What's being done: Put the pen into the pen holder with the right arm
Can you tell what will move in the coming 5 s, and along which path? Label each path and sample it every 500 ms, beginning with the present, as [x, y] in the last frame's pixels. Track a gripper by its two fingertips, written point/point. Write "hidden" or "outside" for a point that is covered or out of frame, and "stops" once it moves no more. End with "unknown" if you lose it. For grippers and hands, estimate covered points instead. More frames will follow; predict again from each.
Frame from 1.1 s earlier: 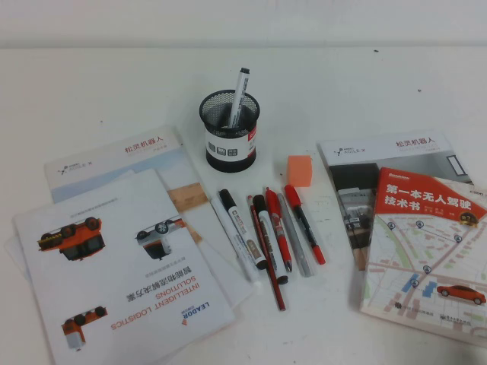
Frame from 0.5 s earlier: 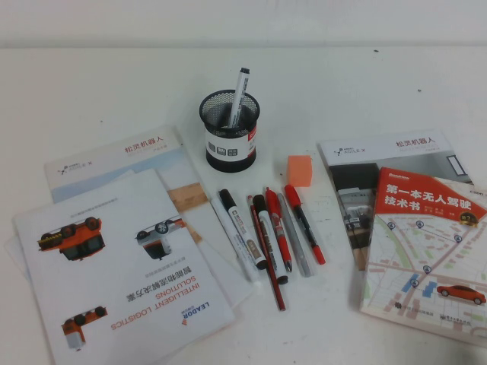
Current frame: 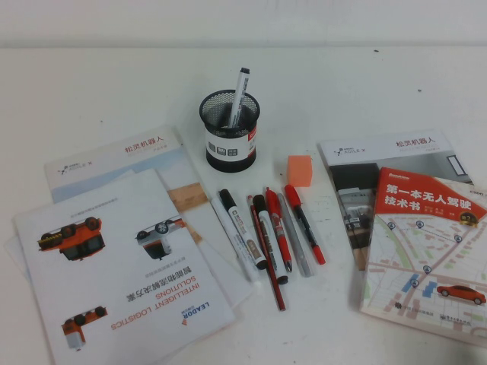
red and black marker: [304, 224] [304, 224] [304, 224] [304, 224] [304, 224] [304, 224] [304, 224] [305, 223] [308, 223] [277, 160] [245, 97]
black robot gripper: outside outside outside outside outside outside [356, 247]/[363, 243] [302, 223]/[315, 216] [301, 227]/[312, 221] [270, 164]/[281, 157] [239, 102]/[249, 94]

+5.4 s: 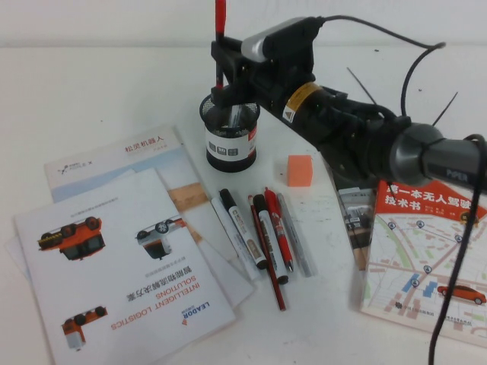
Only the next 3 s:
red and black marker: [220, 46] [235, 106] [232, 109] stops
black robot gripper: [215, 52]/[224, 43] [225, 52]/[243, 45] [351, 118]/[361, 106] outside outside outside outside

